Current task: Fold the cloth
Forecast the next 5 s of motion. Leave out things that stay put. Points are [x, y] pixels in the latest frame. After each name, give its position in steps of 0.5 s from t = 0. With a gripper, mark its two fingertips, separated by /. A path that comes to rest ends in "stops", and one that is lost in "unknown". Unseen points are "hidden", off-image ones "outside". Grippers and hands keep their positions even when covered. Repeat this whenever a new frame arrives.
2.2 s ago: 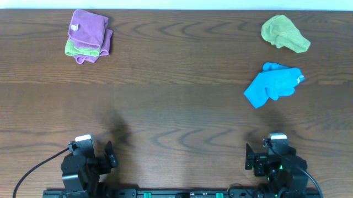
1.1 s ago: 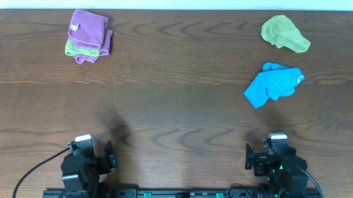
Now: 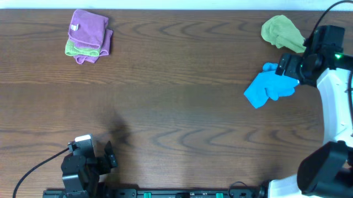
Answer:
blue cloth: [274, 84] [240, 91] [207, 97] [173, 103] [176, 93] [180, 89] [180, 89] [180, 88] [180, 88] [169, 89] [155, 91]
robot's right gripper: [280, 65]/[308, 75] [261, 69]/[283, 77] [257, 66]/[257, 66] [173, 103]/[173, 103] [198, 72]/[224, 66] [173, 111]/[193, 97] [166, 129]/[180, 115] [165, 122]/[177, 109] [172, 117]/[172, 117] [146, 92]/[146, 92] [157, 80]/[157, 80]

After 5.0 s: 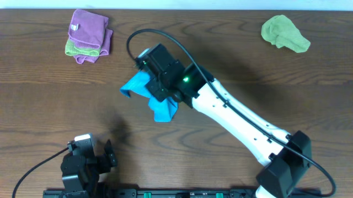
blue cloth: [155, 91] [198, 73] [203, 72] [203, 72] [203, 72] [203, 72] [203, 72] [203, 72] [202, 72] [202, 73] [201, 75]
robot's left gripper: [85, 145]/[112, 141] [88, 143]/[115, 140] [90, 137]/[117, 135] [95, 131]/[121, 129] [108, 109]/[130, 107] [117, 105]/[136, 105] [117, 105]/[136, 105] [117, 105]/[136, 104] [128, 109]/[146, 105] [141, 102]/[157, 97] [151, 97]/[166, 92]
robot's right gripper: [157, 80]/[157, 80] [226, 48]/[248, 45] [201, 70]/[226, 64] [185, 88]/[205, 83] [188, 85]/[205, 81] [190, 87]/[204, 84] [194, 85]/[204, 83] [200, 85]/[200, 85] [215, 87]/[215, 87] [219, 99]/[219, 99] [216, 108]/[216, 108]

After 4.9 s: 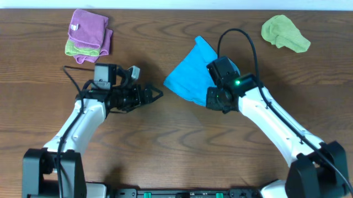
blue cloth: [201, 74] [201, 77] [200, 83] [200, 85] [200, 86] [200, 86] [201, 86] [201, 86] [194, 75] [186, 65] [184, 56]
robot's left gripper: [149, 99]/[163, 94] [154, 93]/[168, 89] [158, 84]/[173, 80] [162, 86]/[178, 83] [165, 89]/[182, 84] [162, 90]/[181, 86] [173, 90]/[185, 87] [181, 95]/[181, 95] [171, 64]/[171, 64] [161, 46]/[162, 46] [162, 30]/[163, 30]
robot's right gripper: [217, 104]/[217, 104] [214, 113]/[214, 113] [215, 116]/[215, 116] [214, 119]/[214, 119] [214, 119]/[214, 119] [213, 119]/[213, 119] [213, 119]/[213, 119] [213, 117]/[213, 117] [210, 87]/[210, 87] [220, 61]/[220, 61] [217, 31]/[217, 31]

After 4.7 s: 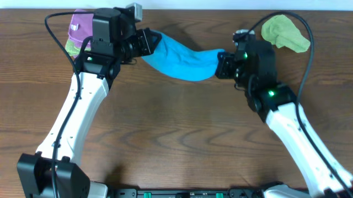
blue cloth: [183, 61] [185, 52] [184, 54] [180, 70] [175, 86] [173, 92] [173, 85] [173, 83] stops
robot's left gripper: [161, 38]/[161, 38] [160, 28]/[160, 28] [156, 60]/[156, 60] [152, 89]/[153, 89] [150, 112]/[151, 112] [148, 114]/[149, 114] [144, 94]/[145, 94] [143, 84]/[143, 84] [141, 76]/[141, 76] [141, 75]/[141, 75] [136, 76]/[141, 75]
robot's right gripper: [218, 53]/[218, 53] [221, 23]/[221, 23] [224, 55]/[224, 55] [219, 86]/[219, 86] [215, 107]/[215, 107] [212, 101]/[212, 101] [205, 79]/[205, 79] [203, 71]/[203, 71] [201, 71]/[201, 71] [202, 67]/[202, 67] [201, 68]/[202, 68]

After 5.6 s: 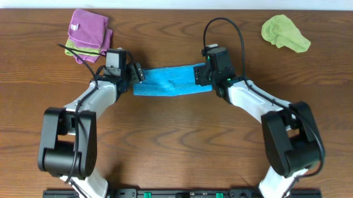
blue cloth: [172, 80] [172, 80] [172, 80] [172, 80] [172, 80] [170, 79] [168, 76] [158, 76] [155, 77] [152, 78] [149, 79]
robot's left gripper: [123, 76]/[142, 70] [134, 65]/[134, 64] [145, 77]/[145, 77] [145, 80]/[145, 80] [145, 80]/[145, 80] [145, 81]/[145, 81] [145, 81]/[145, 81] [145, 77]/[146, 77] [145, 78]/[145, 78] [127, 68]/[128, 68] [119, 68]/[120, 67]
robot's right gripper: [196, 70]/[215, 66] [200, 68]/[221, 71] [202, 69]/[220, 78] [201, 71]/[217, 82] [194, 72]/[208, 81] [195, 74]/[195, 74] [188, 65]/[188, 65] [167, 66]/[167, 66] [152, 67]/[152, 67] [149, 68]/[149, 68] [141, 76]/[142, 75]

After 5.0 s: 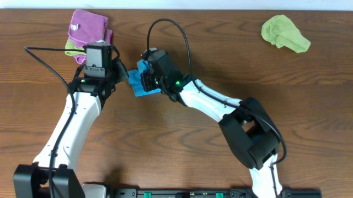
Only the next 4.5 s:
blue cloth: [149, 79] [149, 77] [150, 77] [151, 77] [151, 77] [151, 77] [151, 76] [153, 69] [145, 44] [103, 6]
robot's left gripper: [119, 68]/[120, 67] [118, 68]/[119, 68] [113, 69]/[118, 66] [97, 72]/[120, 61] [113, 87]/[132, 73] [130, 98]/[145, 82] [135, 95]/[148, 80] [152, 86]/[153, 84] [141, 40]/[141, 40] [98, 10]/[98, 9]
robot's right gripper: [141, 76]/[142, 75] [132, 74]/[141, 71] [126, 83]/[147, 75] [148, 61]/[172, 57] [212, 74]/[237, 70] [228, 128]/[254, 125] [230, 132]/[255, 131] stops

